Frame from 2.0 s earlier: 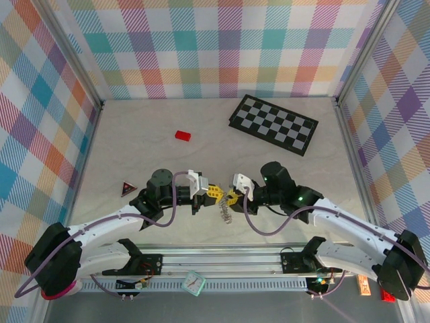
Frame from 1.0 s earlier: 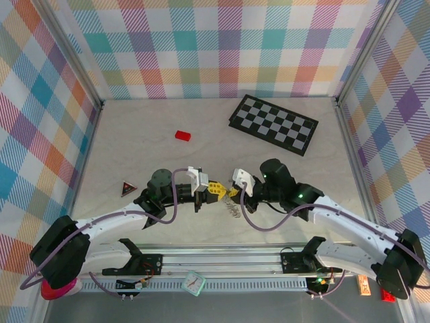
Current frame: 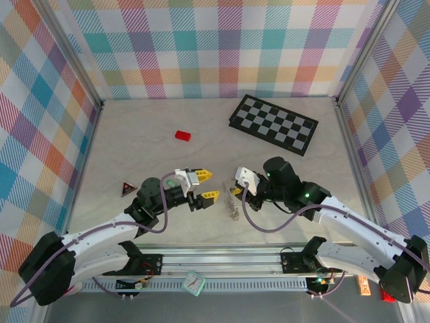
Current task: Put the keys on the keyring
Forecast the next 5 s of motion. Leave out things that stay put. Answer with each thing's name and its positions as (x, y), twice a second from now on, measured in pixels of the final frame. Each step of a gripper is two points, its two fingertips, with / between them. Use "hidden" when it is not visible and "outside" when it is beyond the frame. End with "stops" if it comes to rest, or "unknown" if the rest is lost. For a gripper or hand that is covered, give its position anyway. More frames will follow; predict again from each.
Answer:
metal keyring plate with small rings: (230, 201) (212, 192) (221, 190) (229, 193) (232, 194) (232, 194) (232, 194) (230, 194) (227, 196) (224, 197) (223, 197)
key with blue tag: (232, 190) (215, 182) hidden hidden hidden hidden hidden hidden hidden (248, 204) hidden
robot's left gripper: (213, 176)/(219, 191) (169, 155)/(189, 161) (167, 156)/(189, 159) (163, 156)/(186, 156) (165, 161)/(188, 162) (176, 170)/(196, 172) (177, 175)/(196, 177) (177, 174)/(196, 176) (176, 175)/(194, 177) (173, 176)/(192, 178) (169, 176)/(189, 179)
robot's right gripper: (233, 191)/(233, 191) (215, 182)/(215, 182) (245, 186)/(245, 186) (257, 196)/(258, 193) (247, 183)/(254, 175) (257, 192)/(266, 196) (252, 194)/(259, 201) (254, 200)/(255, 201) (249, 205)/(249, 205) (243, 205)/(249, 213) (241, 189)/(248, 182)

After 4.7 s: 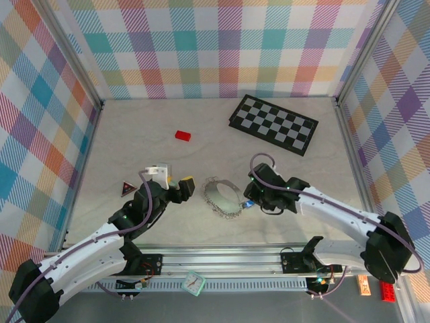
metal keyring plate with small rings: (223, 197) (223, 197) (223, 197) (220, 193) (218, 192) (218, 200) (215, 204) (214, 207) (211, 206) stops
key with blue tag: (248, 204) hidden hidden hidden hidden hidden hidden hidden hidden (211, 200) hidden
robot's left gripper: (171, 175)/(191, 177) (169, 176)/(189, 179) (171, 173)/(190, 178) (173, 172)/(192, 177) (175, 166)/(192, 174) (199, 176)/(203, 187) (206, 189)/(208, 198) (208, 189)/(210, 198) (206, 192)/(207, 201) (207, 198)/(207, 198) (207, 199)/(207, 199)
robot's right gripper: (249, 193)/(257, 198) (244, 204)/(246, 194) (246, 214)/(244, 207) (242, 209)/(242, 209) (232, 197)/(232, 197) (220, 193)/(220, 193) (215, 197)/(215, 197) (212, 201)/(212, 201) (211, 198)/(211, 198) (208, 198)/(208, 198) (216, 203)/(216, 194)

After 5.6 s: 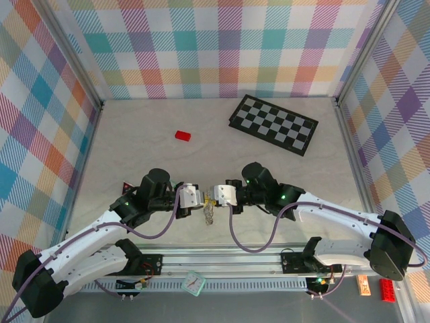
robot's left gripper: (207, 200)/(207, 201) (208, 200)/(208, 200) (204, 198)/(204, 198) (206, 198)/(206, 198) (206, 199)/(206, 199) (206, 197)/(207, 205) (206, 195)/(206, 199) (201, 193)/(203, 203) (204, 195)/(205, 201) (207, 197)/(207, 197) (203, 194)/(203, 194)
robot's right gripper: (210, 200)/(210, 200) (210, 200)/(210, 197) (219, 198)/(220, 188) (210, 200)/(210, 191) (207, 198)/(207, 197) (208, 196)/(208, 196) (209, 197)/(209, 197) (209, 197)/(209, 197) (209, 197)/(209, 197) (211, 198)/(211, 196) (216, 201)/(216, 194)

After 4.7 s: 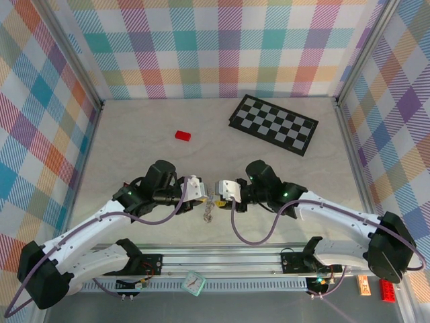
robot's right gripper: (216, 202)/(216, 195) (213, 200)/(213, 193) (206, 197)/(206, 192) (205, 198)/(205, 194) (207, 197)/(207, 197) (209, 197)/(209, 197) (209, 198)/(209, 198) (208, 198)/(208, 198) (212, 201)/(212, 194) (212, 200)/(212, 194) (210, 203)/(210, 200)

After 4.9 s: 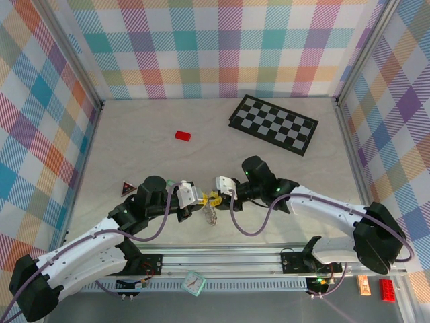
metal keyring plate with small rings: (209, 206) (206, 202) (203, 199) (199, 194) (158, 175) (134, 180) (133, 182) (142, 182) (172, 186) (189, 195) (195, 201)
key with green tag: (173, 184) hidden hidden hidden (173, 184) hidden hidden hidden (227, 198) (226, 200) (224, 199)
robot's left gripper: (207, 199)/(207, 199) (207, 199)/(208, 200) (208, 200)/(208, 200) (195, 182)/(195, 182) (150, 161)/(150, 161) (121, 163)/(121, 163) (115, 165)/(115, 165) (135, 168)/(135, 168) (169, 175)/(169, 175) (189, 187)/(189, 187) (196, 191)/(196, 191)
robot's right gripper: (210, 203)/(210, 199) (209, 201)/(209, 201) (209, 201)/(209, 200) (223, 181)/(230, 170) (193, 166)/(201, 162) (175, 187)/(184, 181) (173, 187)/(179, 183) (203, 191)/(203, 191) (232, 195)/(232, 195) (227, 199)/(227, 199) (223, 197)/(223, 197)

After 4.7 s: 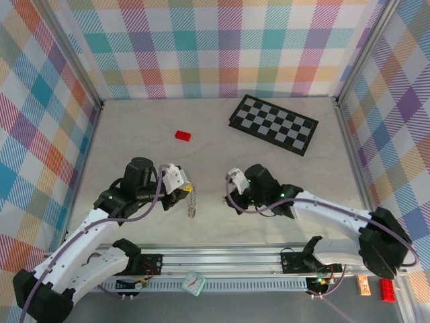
metal keyring plate with small rings: (191, 199) (198, 202) (197, 191) (194, 186) (192, 195) (193, 185) (193, 185) (194, 196) (199, 195) (206, 202) (204, 201)
key with green tag: (225, 201) (223, 197) (228, 218) (223, 212) (222, 208) (222, 207) (223, 207) (228, 198) (222, 189) (211, 193) (208, 193)
robot's left gripper: (192, 188)/(192, 188) (197, 190)/(197, 190) (193, 181)/(193, 181) (193, 181)/(193, 182) (191, 181)/(191, 181) (191, 181)/(191, 181) (191, 181)/(191, 181) (192, 183)/(192, 183) (199, 189)/(199, 189) (203, 192)/(203, 192) (204, 194)/(204, 194)
robot's right gripper: (225, 199)/(225, 199) (223, 198)/(223, 198) (229, 223)/(229, 223) (228, 211)/(228, 211) (227, 206)/(229, 205) (227, 205)/(229, 204) (228, 205)/(228, 205) (229, 195)/(229, 195) (223, 189)/(223, 189) (214, 195)/(214, 195) (210, 196)/(210, 196)

